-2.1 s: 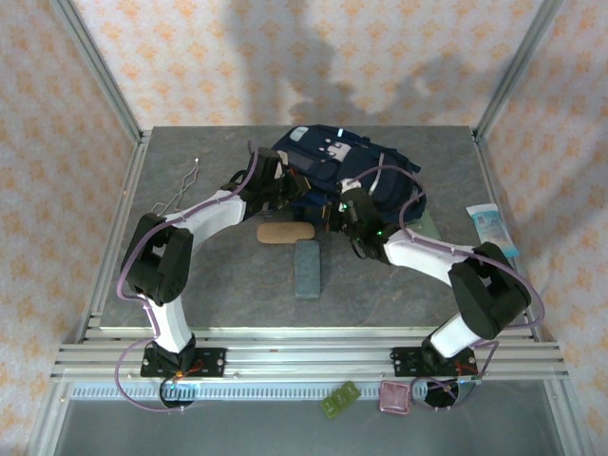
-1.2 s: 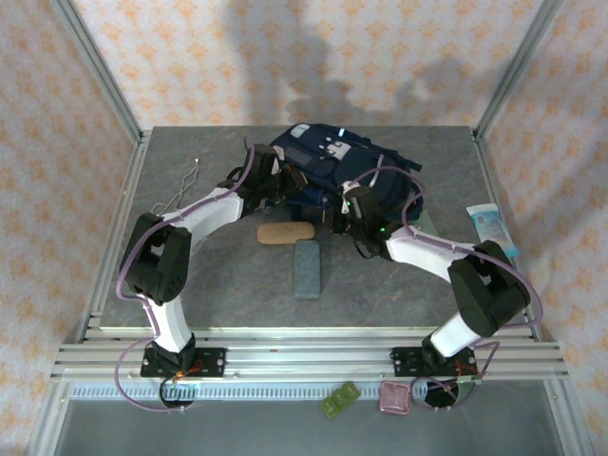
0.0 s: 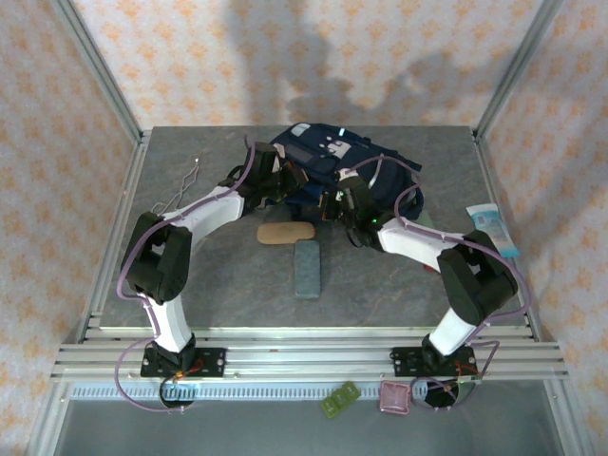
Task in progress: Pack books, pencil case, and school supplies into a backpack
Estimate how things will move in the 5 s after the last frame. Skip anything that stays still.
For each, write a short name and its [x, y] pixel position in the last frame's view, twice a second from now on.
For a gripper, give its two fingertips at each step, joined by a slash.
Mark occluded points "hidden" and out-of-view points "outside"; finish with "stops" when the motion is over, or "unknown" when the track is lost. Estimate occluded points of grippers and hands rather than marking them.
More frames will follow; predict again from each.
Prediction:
navy blue backpack: [345, 172] [344, 173] [334, 173] [319, 172] [317, 172] [317, 172] [317, 172] [318, 172] [317, 173] [321, 171] [322, 171]
left gripper: [304, 177]/[301, 186] [303, 180]/[300, 190] [293, 178]/[291, 189] [276, 171]/[276, 185] [307, 198]/[305, 213] [307, 198]/[305, 211] [306, 199]/[304, 210] [298, 199]/[297, 208] [294, 196]/[292, 205] [301, 191]/[299, 200] [300, 189]/[298, 199]
right gripper: [321, 197]/[323, 217] [333, 214]/[332, 227] [342, 221]/[340, 231] [318, 222]/[317, 235] [318, 222]/[317, 235] [318, 222]/[317, 235] [318, 222]/[317, 235] [318, 222]/[317, 235] [340, 223]/[338, 235] [337, 234]/[336, 250] [329, 227]/[327, 246]

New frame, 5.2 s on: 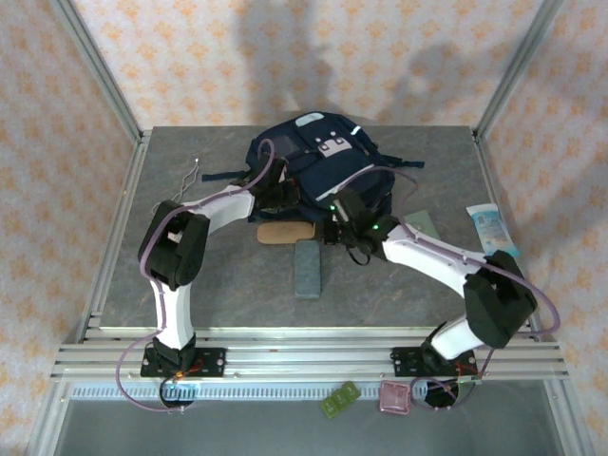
right gripper: [325, 222]/[323, 242] [343, 216]/[344, 231] [343, 217]/[344, 230] [340, 215]/[341, 229] [337, 213]/[339, 227] [334, 210]/[336, 224] [336, 210]/[338, 223] [344, 208]/[345, 220] [337, 198]/[340, 211] stops

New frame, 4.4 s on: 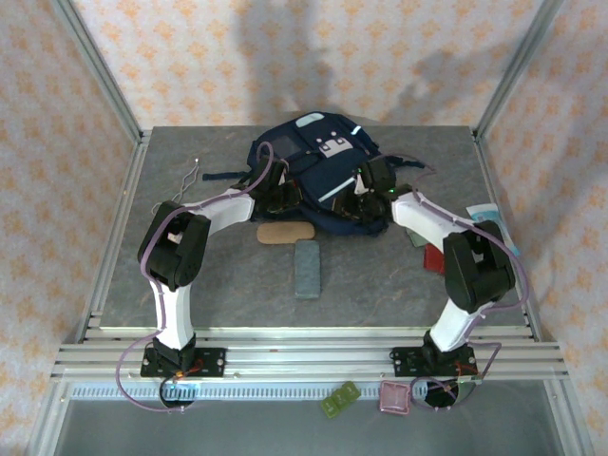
navy blue backpack: [323, 173] [323, 173] [323, 174] [324, 175] [324, 175] [324, 175] [324, 175] [325, 175] [325, 175] [326, 174] [340, 176]
right gripper: [334, 199]/[339, 215] [335, 199]/[340, 214] [335, 198]/[342, 213] [333, 211]/[339, 225] [345, 210]/[350, 225] [342, 217]/[344, 229] [335, 214]/[336, 226] [327, 209]/[329, 221] [320, 203]/[322, 216] [339, 199]/[342, 211] [342, 230]/[342, 245]

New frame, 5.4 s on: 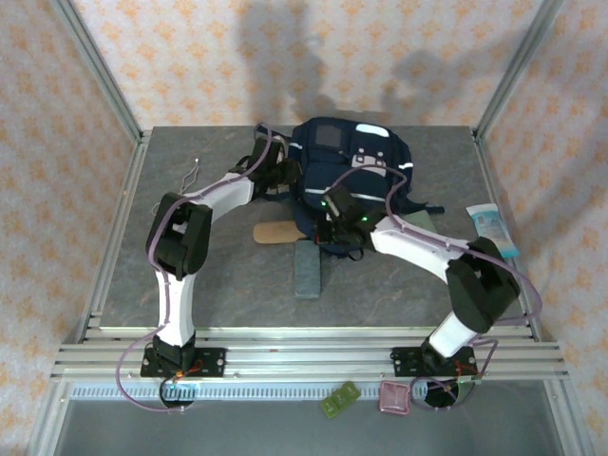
navy blue backpack: [349, 181] [348, 181] [349, 180] [349, 179] [349, 175] [347, 174] [349, 174] [349, 173] [348, 172] [356, 171] [356, 171]
tan oblong case: [282, 232] [278, 229] [277, 229] [274, 227] [273, 228] [269, 231] [267, 231] [261, 231] stops
left gripper: [299, 166]/[297, 179] [309, 190]/[307, 207] [304, 197]/[302, 209] [301, 192]/[300, 202] [296, 169]/[294, 178] [292, 163]/[292, 179] [306, 195]/[303, 208] [298, 192]/[295, 202] [292, 180]/[290, 191] [306, 180]/[304, 189] [308, 177]/[306, 187]
right gripper: [316, 225]/[316, 241] [309, 218]/[310, 235] [311, 219]/[312, 235] [354, 234]/[352, 246] [335, 223]/[334, 240] [308, 206]/[310, 223] [314, 213]/[315, 229] [335, 228]/[332, 242] [342, 229]/[340, 245] [319, 216]/[321, 235] [329, 207]/[332, 225]

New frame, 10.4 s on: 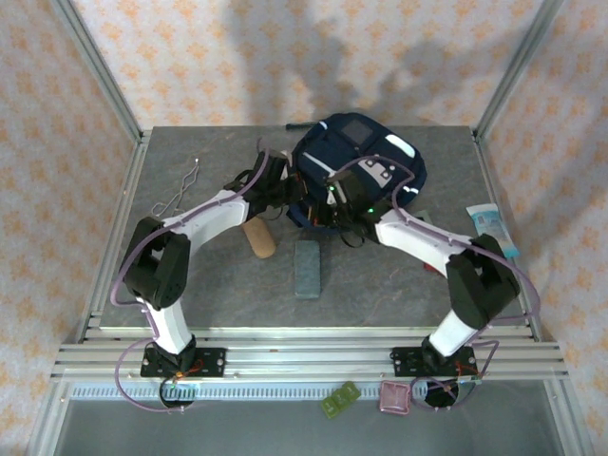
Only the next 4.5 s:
navy blue backpack: [355, 172] [352, 173] [351, 168] [351, 168] [347, 172] [345, 176] [343, 177] [341, 177] [335, 179] [340, 182]
left gripper: [305, 184]/[303, 194] [301, 178]/[299, 187] [301, 178]/[299, 187] [296, 175]/[295, 184] [283, 166]/[281, 176] [296, 163]/[295, 181] [314, 187]/[312, 205] [311, 196]/[309, 209] [310, 192]/[308, 203] [324, 201]/[320, 212]
right gripper: [310, 208]/[315, 223] [367, 220]/[364, 231] [374, 205]/[372, 215] [376, 208]/[373, 218] [353, 224]/[351, 235] [356, 181]/[361, 199] [348, 185]/[355, 203] [375, 197]/[377, 209] [359, 215]/[361, 226] [354, 221]/[356, 231]

